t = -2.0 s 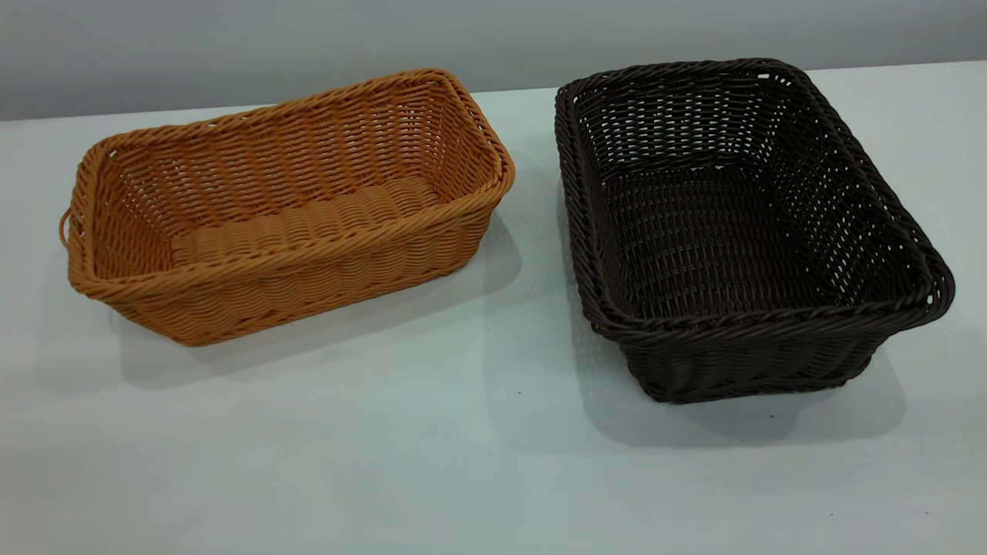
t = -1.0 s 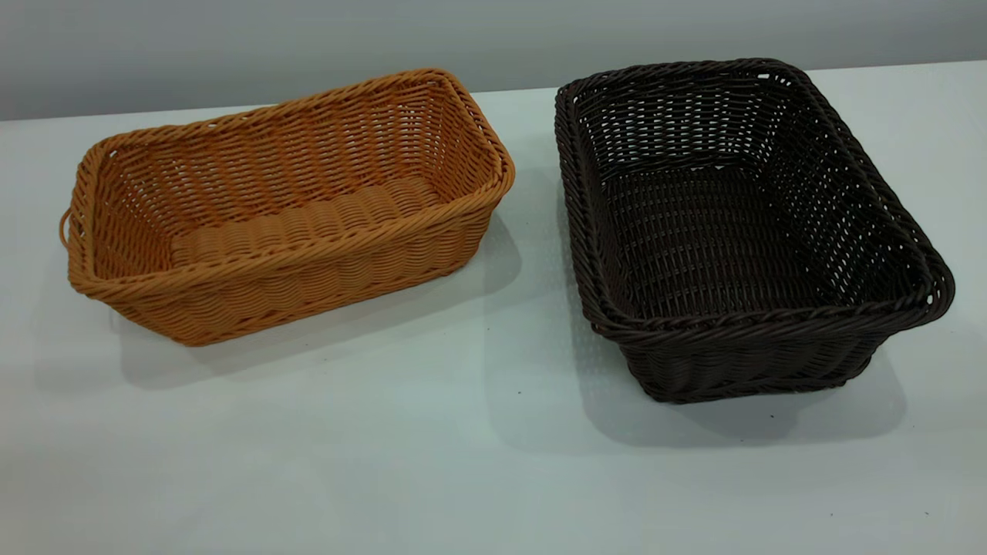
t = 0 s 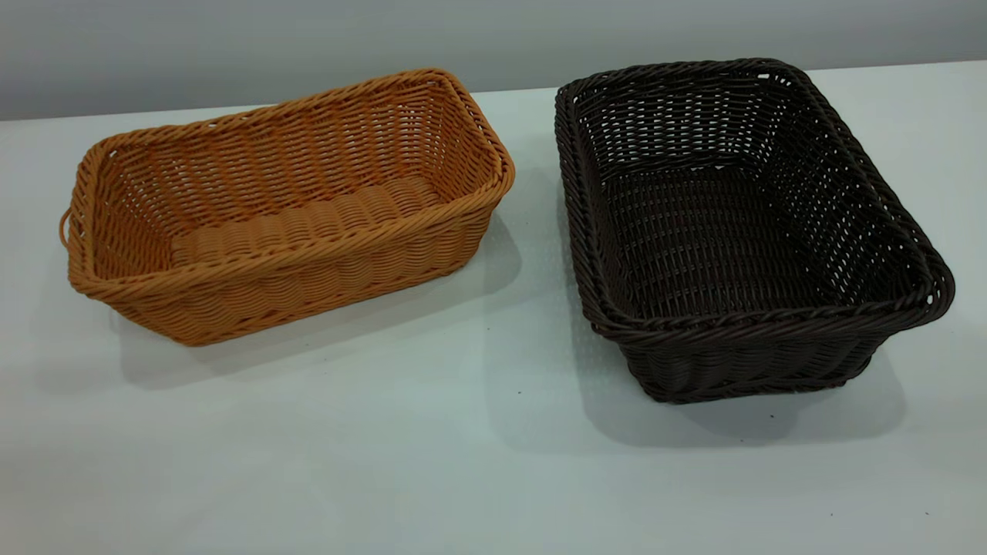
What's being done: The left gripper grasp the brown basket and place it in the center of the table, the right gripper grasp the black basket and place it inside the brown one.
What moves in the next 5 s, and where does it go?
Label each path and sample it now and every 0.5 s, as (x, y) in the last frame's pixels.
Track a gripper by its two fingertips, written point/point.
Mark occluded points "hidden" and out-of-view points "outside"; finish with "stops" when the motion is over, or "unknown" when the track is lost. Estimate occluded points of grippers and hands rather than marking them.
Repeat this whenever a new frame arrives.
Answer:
robot's left gripper: outside outside outside outside outside outside/(7, 202) (112, 202)/(138, 272) (159, 208)/(183, 280) (211, 240)/(231, 306) (224, 222)/(244, 283) (225, 220)/(249, 279)

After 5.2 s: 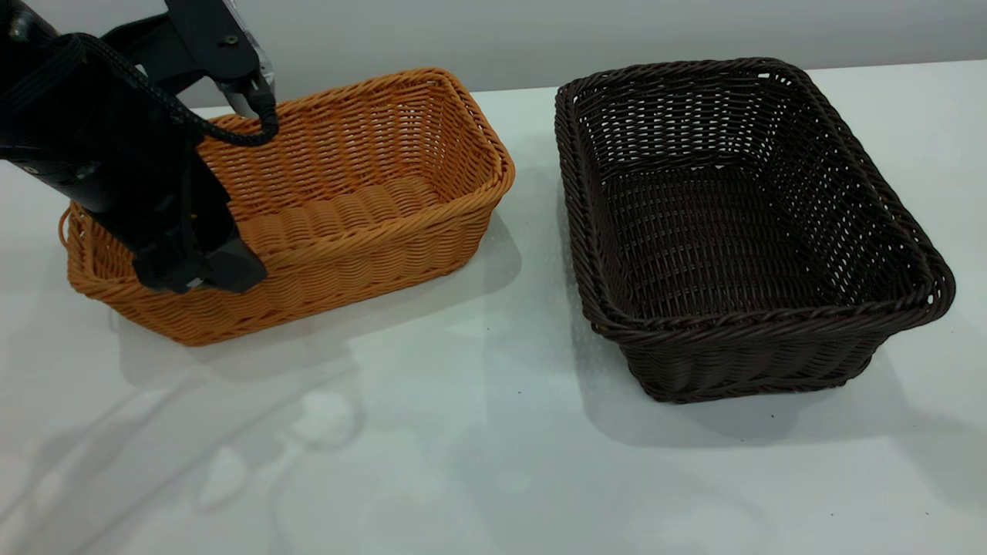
black wicker basket: (740, 231) (740, 231) (740, 231) (740, 231) (740, 231) (740, 231) (740, 231) (737, 226) (729, 212) (732, 188) (734, 124)
robot's left gripper: (228, 216)/(254, 273) (246, 217)/(273, 274) (267, 228)/(290, 289) (267, 224)/(290, 285) (266, 226)/(290, 287) (266, 230)/(288, 291) (266, 233)/(288, 294) stops
robot's right gripper: outside outside (837, 202)/(879, 286) (816, 258)/(854, 334) (742, 280)/(782, 351) (699, 293)/(736, 359) (722, 330)/(754, 388) (719, 326)/(746, 381) (716, 326)/(734, 362) (719, 294)/(736, 331) (713, 245)/(732, 279)

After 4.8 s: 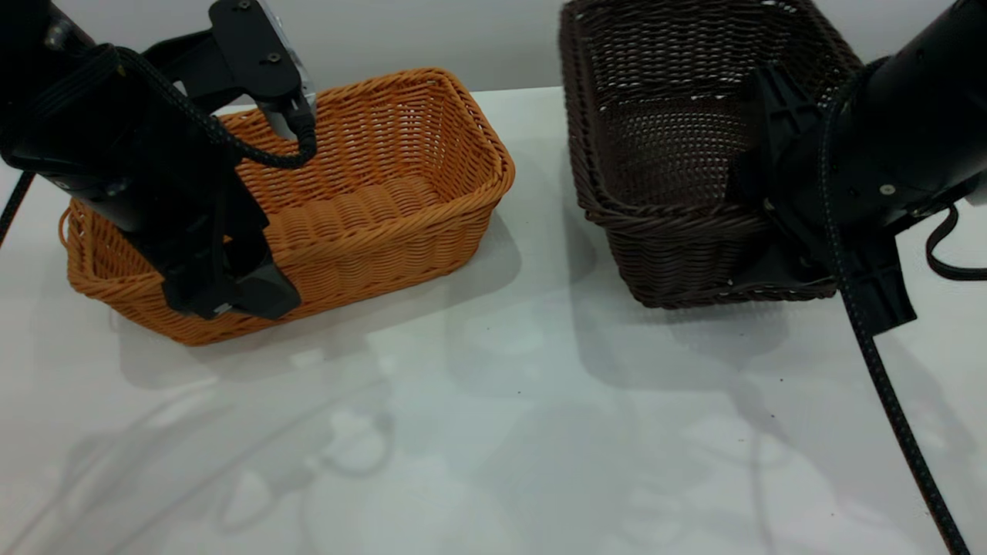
brown wicker basket: (291, 208) (291, 208) (291, 208) (291, 208) (309, 220) (395, 259) (485, 262) (495, 269) (498, 275) stops
black wicker basket: (740, 139) (721, 94) (702, 50) (682, 5) (671, 0) (667, 0) (663, 0) stops
robot's left gripper: (264, 240)/(286, 300) (263, 247)/(284, 308) (274, 267)/(293, 328) (299, 270)/(315, 317) (305, 322)/(305, 333) (361, 388)/(358, 401) (454, 377)/(453, 390) (474, 370)/(474, 382) (469, 374)/(468, 407) (467, 357)/(469, 419) (466, 310)/(464, 375)
robot's right gripper: (724, 244)/(740, 278) (748, 191)/(768, 225) (800, 126)/(829, 157) (800, 33)/(835, 58) outside outside outside stops

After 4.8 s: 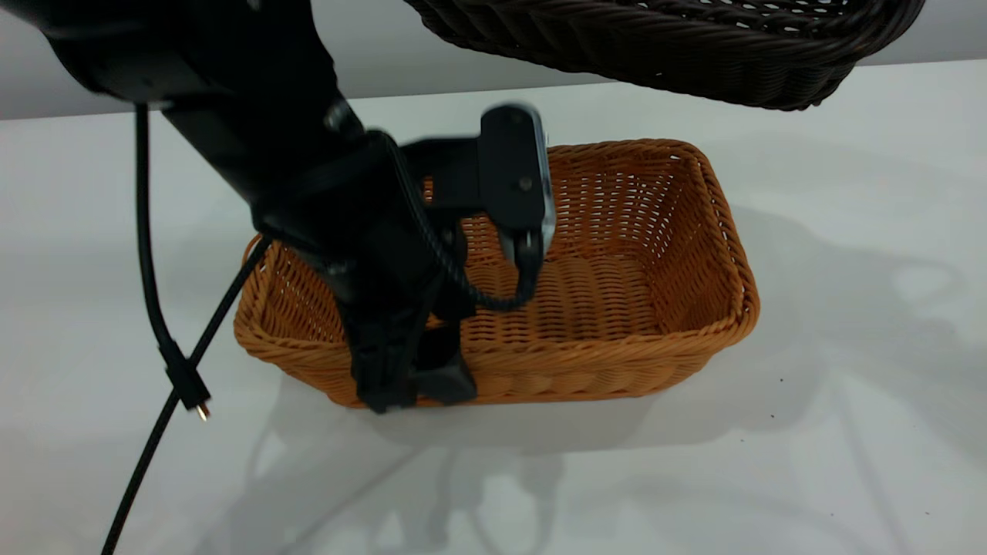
black wicker basket: (662, 0) (650, 2) (628, 10) (554, 56) (493, 97) (476, 115) (475, 128) (496, 169) (495, 210) (492, 215) (492, 220)
robot's left gripper: (465, 334)/(464, 397) (463, 282)/(460, 349) (498, 184)/(497, 257) outside outside outside stops
robot's right gripper: outside outside (829, 17)/(870, 27) (797, 43)/(836, 53) (698, 105)/(729, 119) (680, 107)/(709, 118) (673, 155)/(701, 165) (683, 183)/(711, 189) (674, 231)/(700, 237) (664, 225)/(689, 231) (645, 224)/(697, 239)

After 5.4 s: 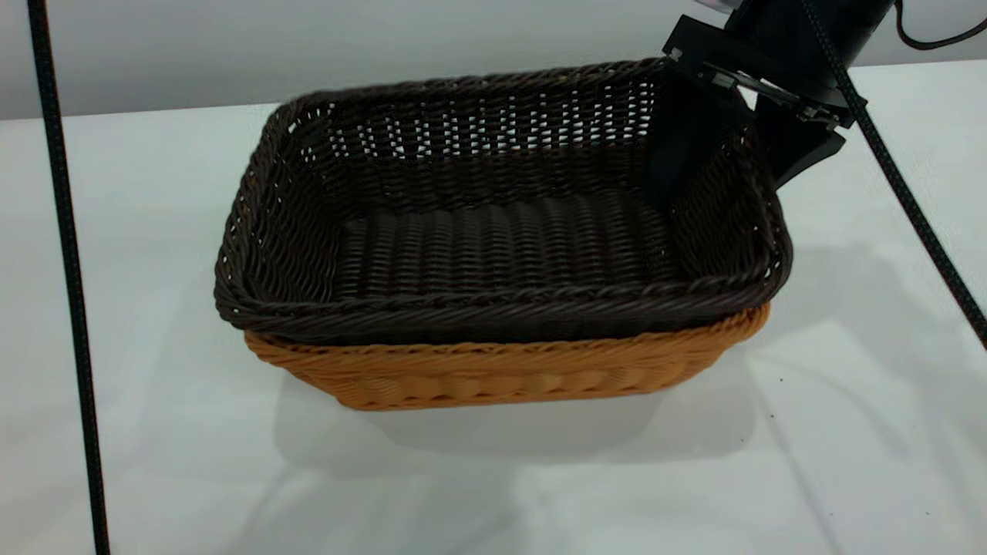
robot's right gripper: (661, 198)/(715, 211) (712, 187)/(770, 189) (737, 8)/(791, 11) outside outside stops

